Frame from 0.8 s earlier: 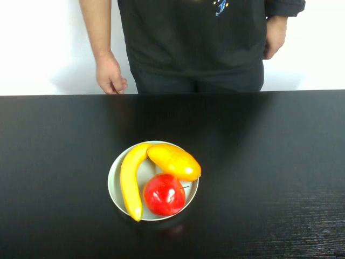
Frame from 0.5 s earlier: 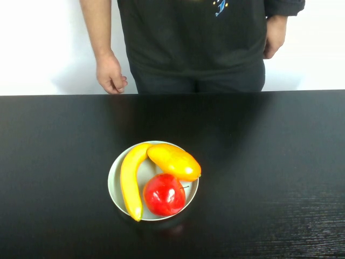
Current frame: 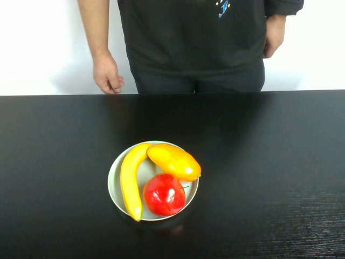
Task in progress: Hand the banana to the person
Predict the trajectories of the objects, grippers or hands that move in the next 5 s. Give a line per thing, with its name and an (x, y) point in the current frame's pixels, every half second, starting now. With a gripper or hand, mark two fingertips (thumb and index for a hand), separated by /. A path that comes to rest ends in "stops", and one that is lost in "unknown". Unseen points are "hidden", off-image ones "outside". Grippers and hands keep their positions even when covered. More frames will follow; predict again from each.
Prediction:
yellow banana: (131, 174) (131, 174) (131, 174) (131, 174) (131, 174) (131, 174) (131, 174) (132, 173) (127, 160) (118, 114) (132, 73)
yellow-orange mango: (175, 162) (175, 162) (175, 162) (175, 162) (175, 162) (175, 162) (175, 162) (175, 162) (177, 166) (178, 171) (178, 171)
red apple: (164, 194) (164, 194) (164, 194) (164, 194) (164, 194) (164, 194) (164, 194) (164, 194) (160, 196) (156, 197) (156, 197)
black robot gripper: outside outside outside outside outside outside (137, 180)/(113, 166) (140, 178)/(120, 166) (135, 166)/(119, 154) (127, 124)/(111, 109) (139, 84)/(124, 68)
human hand on the left: (118, 91)/(112, 93) (118, 90)/(113, 93) (119, 90)/(114, 93) (120, 90)/(115, 93) (121, 90)/(116, 93) (122, 90)/(117, 92) (122, 90)/(117, 92) (122, 89)/(116, 92) (118, 94)/(116, 99) (112, 107)/(140, 121) (119, 121)/(184, 144)

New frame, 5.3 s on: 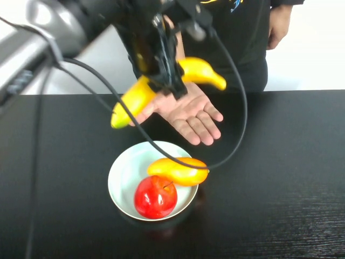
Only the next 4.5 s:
yellow banana: (160, 84) (166, 93) (170, 101) (167, 104) (173, 99) (174, 101) (175, 102) (171, 103) (170, 103) (169, 104)
black robot gripper: (165, 94)/(151, 79) (173, 98)/(159, 84) (170, 93)/(152, 80) (129, 58)/(86, 40) (34, 173)/(25, 167) (18, 218)/(12, 215) (29, 205)/(19, 201) outside outside outside
human hand on the left: (133, 123)/(196, 142) (134, 113)/(186, 130) (138, 106)/(177, 117) (147, 105)/(169, 99) (144, 110)/(174, 93) (147, 112)/(177, 96) (149, 113)/(178, 97) (146, 114)/(175, 98) (144, 114)/(173, 99) (143, 114)/(172, 99)

